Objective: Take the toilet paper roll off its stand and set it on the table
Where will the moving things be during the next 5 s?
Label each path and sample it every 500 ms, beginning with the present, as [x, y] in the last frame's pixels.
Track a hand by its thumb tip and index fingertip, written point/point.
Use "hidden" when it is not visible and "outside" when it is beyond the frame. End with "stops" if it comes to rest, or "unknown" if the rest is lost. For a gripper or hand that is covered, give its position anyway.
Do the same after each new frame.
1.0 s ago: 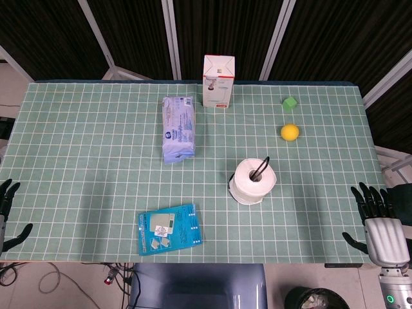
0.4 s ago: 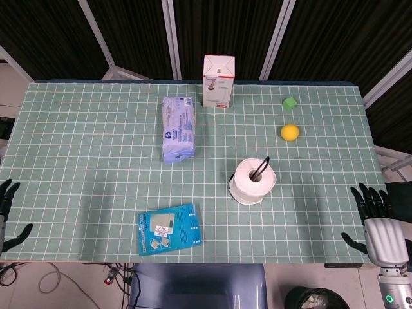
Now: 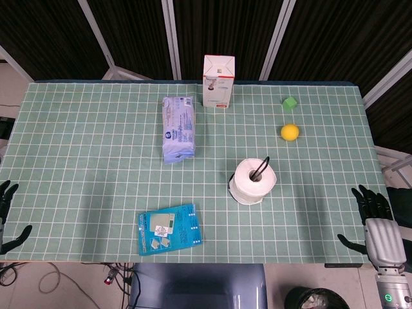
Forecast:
white toilet paper roll: [252, 182] [252, 182] [252, 182] [252, 182] [247, 180] [243, 175] [241, 174] [243, 171] [270, 140] [321, 110] [343, 140]
black wire roll stand: [249, 180] [249, 180] [249, 180] [249, 180] [245, 178] [241, 173] [239, 172] [239, 173] [244, 166] stops
right robot hand: [339, 235]/[352, 189] [309, 220]/[329, 174] [266, 205]/[282, 165] [250, 203]/[270, 169] [241, 198]/[261, 167] [237, 191]/[258, 163] [235, 189]/[256, 161] [236, 187]/[259, 156] [262, 161]/[291, 125] [308, 136]/[349, 96] [331, 161]/[366, 128]

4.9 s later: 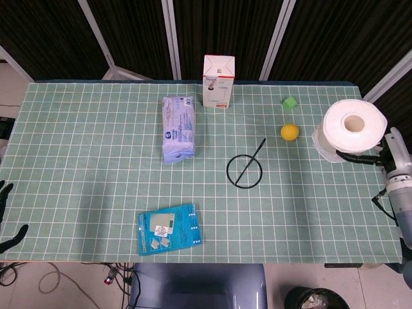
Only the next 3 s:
white toilet paper roll: [350, 131] [315, 176] [285, 203] [271, 206] [270, 209] [273, 210] [274, 210]
right robot hand: [337, 152]/[374, 119] [307, 195]/[333, 162] [281, 221]/[300, 188] [267, 224]/[283, 188] [270, 227]/[282, 184] [320, 234]/[332, 183] [341, 237]/[344, 190]

